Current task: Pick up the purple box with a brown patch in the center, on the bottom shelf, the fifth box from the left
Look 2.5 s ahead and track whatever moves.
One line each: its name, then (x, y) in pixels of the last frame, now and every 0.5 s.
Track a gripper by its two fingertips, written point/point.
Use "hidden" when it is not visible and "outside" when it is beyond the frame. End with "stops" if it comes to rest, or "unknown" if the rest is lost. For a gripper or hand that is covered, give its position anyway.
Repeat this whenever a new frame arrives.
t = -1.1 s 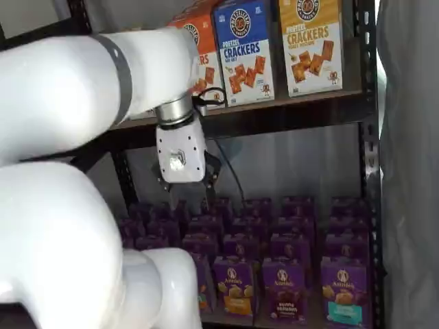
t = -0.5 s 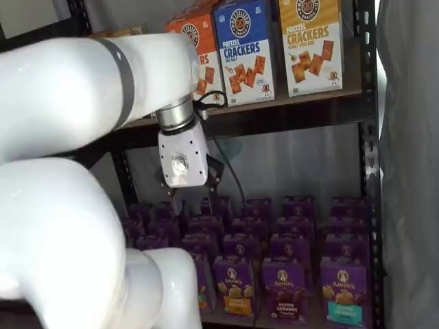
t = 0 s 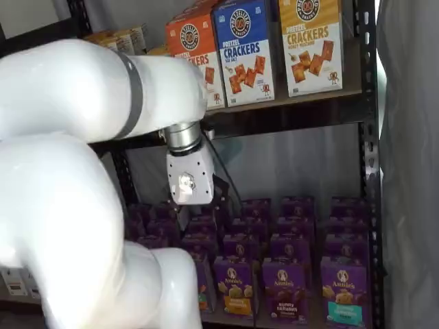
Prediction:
gripper: (186, 224)/(219, 223) (199, 240)/(230, 240) (213, 256)/(243, 255) (221, 271)/(250, 272) (226, 280)/(255, 281) (234, 284)/(262, 285)

